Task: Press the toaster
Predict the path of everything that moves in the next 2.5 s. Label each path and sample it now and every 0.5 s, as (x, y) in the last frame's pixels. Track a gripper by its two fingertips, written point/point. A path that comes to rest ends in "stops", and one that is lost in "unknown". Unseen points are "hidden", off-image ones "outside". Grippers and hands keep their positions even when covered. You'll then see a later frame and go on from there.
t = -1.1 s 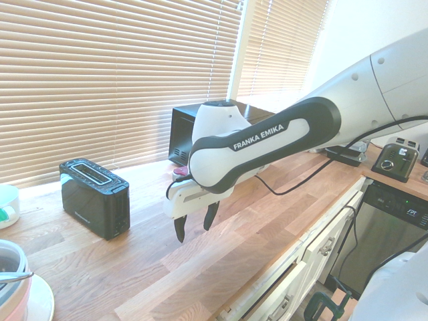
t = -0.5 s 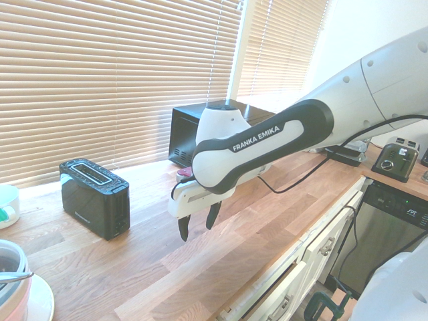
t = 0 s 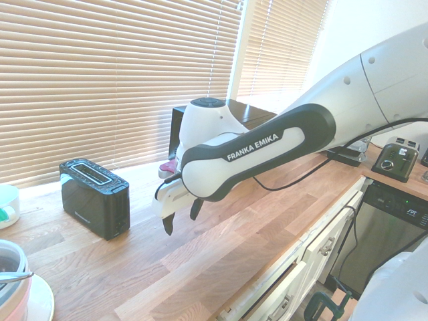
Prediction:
robot gripper: (170, 235)/(193, 220) (157, 218)/(179, 204) (142, 210)/(163, 195) (121, 208)/(140, 192) (110, 204)/(128, 189) (104, 205)/(121, 190)

